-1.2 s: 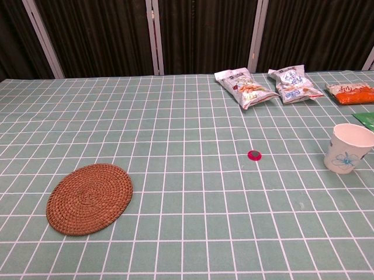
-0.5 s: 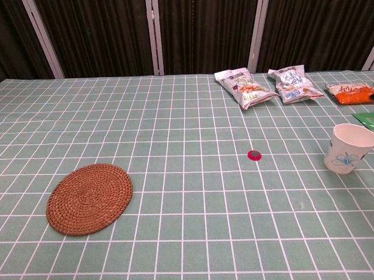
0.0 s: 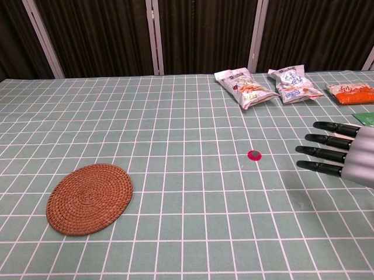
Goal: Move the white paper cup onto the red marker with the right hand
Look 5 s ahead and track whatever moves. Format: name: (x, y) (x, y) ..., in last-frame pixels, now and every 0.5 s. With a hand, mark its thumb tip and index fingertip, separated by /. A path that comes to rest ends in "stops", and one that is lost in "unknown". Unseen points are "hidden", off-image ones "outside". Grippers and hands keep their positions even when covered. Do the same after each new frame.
white paper cup with flower print: (348, 148) (348, 148) (349, 149) (340, 143) (324, 144) (314, 152) (309, 154) (307, 153) (311, 152) (306, 140) (288, 123)
right robot hand: (367, 182)/(297, 164) (364, 166)/(303, 148) (359, 164)/(314, 149) (351, 155)/(311, 138) (330, 159)/(301, 135) (324, 177)/(287, 131) (336, 185)/(277, 134) (333, 181)/(260, 147) (324, 171)/(269, 152) (311, 155)/(276, 135) (289, 140)/(264, 110)

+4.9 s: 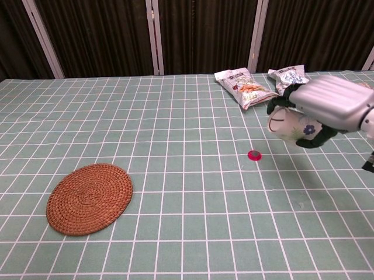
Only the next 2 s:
white paper cup with flower print: (295, 124) (264, 117) (252, 122) (247, 128) (264, 145)
right robot hand: (297, 142)/(269, 113) (258, 129)/(247, 99) (245, 135)/(235, 106) (240, 141)/(230, 110) (244, 159)/(229, 104)

